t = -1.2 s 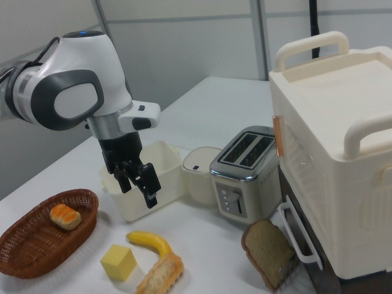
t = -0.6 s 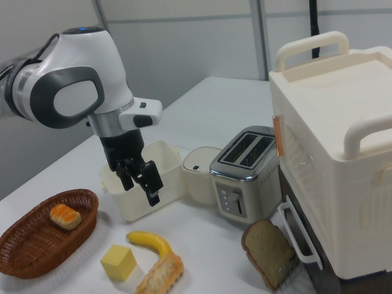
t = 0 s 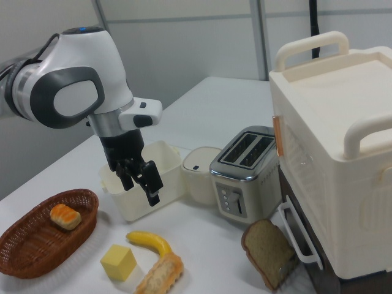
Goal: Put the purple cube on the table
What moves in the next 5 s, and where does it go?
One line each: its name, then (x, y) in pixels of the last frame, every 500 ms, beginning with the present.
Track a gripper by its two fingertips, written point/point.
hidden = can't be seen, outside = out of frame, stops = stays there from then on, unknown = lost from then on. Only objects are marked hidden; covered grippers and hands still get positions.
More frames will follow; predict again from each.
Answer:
gripper: (155, 203)/(131, 189) (157, 205)/(134, 191) (183, 224)/(152, 213) (241, 292)/(201, 282) outside outside outside outside outside outside outside

